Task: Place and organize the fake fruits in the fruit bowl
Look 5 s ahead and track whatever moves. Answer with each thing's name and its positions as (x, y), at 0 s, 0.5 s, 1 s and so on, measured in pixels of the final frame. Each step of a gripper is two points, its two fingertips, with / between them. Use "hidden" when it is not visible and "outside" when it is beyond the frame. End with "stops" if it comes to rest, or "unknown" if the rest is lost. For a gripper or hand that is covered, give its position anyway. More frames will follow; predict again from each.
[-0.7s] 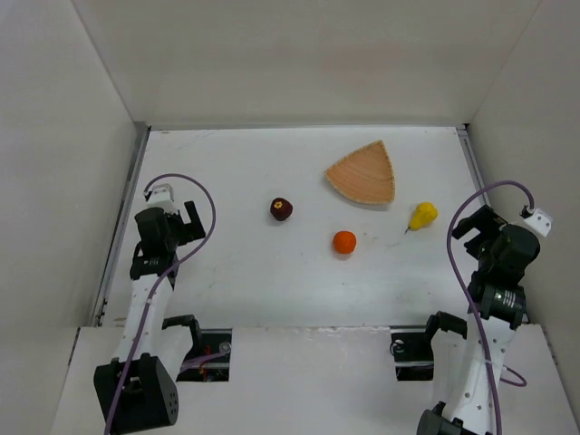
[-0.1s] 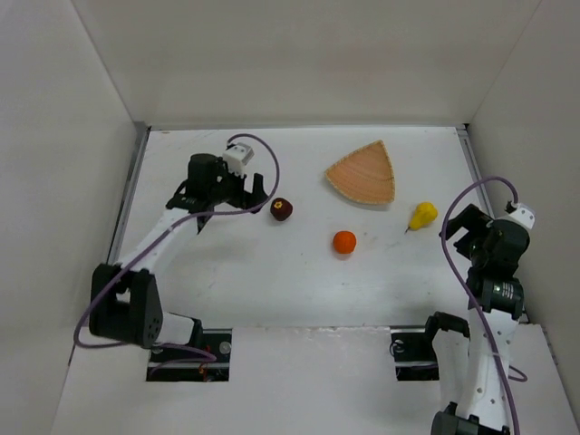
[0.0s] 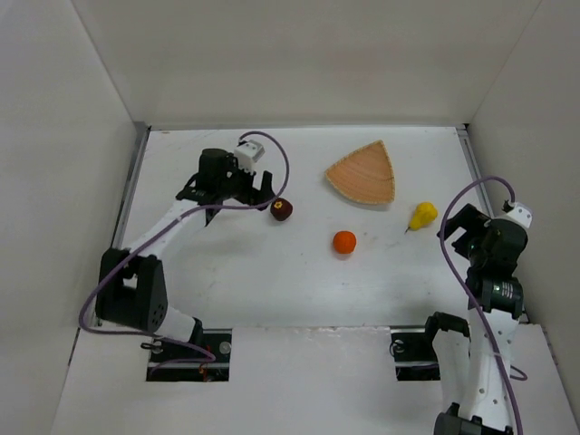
dark red fruit: (281, 209) (289, 198) (297, 187) (329, 179) (365, 175) (361, 172) (363, 175) (363, 178) stops
yellow pear: (422, 216) (422, 216) (422, 216) (422, 216) (422, 216) (422, 216) (409, 200) (395, 183) (383, 169) (376, 169) (376, 169)
robot's left gripper: (251, 182)/(275, 196) (266, 197)/(284, 214) (284, 189)/(292, 198) (341, 164)/(348, 174) (353, 163)/(368, 185) (323, 147)/(342, 171) (268, 186)/(289, 205) (261, 193)/(283, 212) (260, 193)/(282, 212) (251, 192)/(274, 208) (234, 197)/(259, 210)
robot's right gripper: (445, 221)/(474, 239) (437, 223)/(466, 240) (424, 227)/(453, 243) (422, 225)/(449, 242) (420, 224)/(447, 242) (417, 206)/(441, 223) (424, 203)/(431, 208) (408, 147)/(424, 153) (370, 156)/(393, 155) (358, 155)/(391, 150) (329, 238)/(358, 236)

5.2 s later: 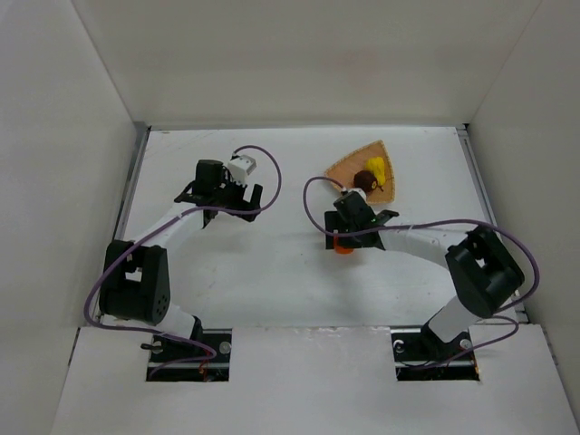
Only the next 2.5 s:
orange: (344, 242) (344, 187) (347, 169) (349, 173) stops
robot's left gripper: (235, 197)/(260, 210) (235, 196)/(260, 209) (237, 199)/(261, 212) (220, 195)/(248, 205) (177, 193)/(209, 192) (171, 197)/(202, 192)
robot's right gripper: (329, 243)/(354, 242) (326, 193)/(347, 194) (338, 159)/(364, 162) (363, 142)/(393, 147) (469, 207)/(492, 231) (463, 213)/(485, 236)

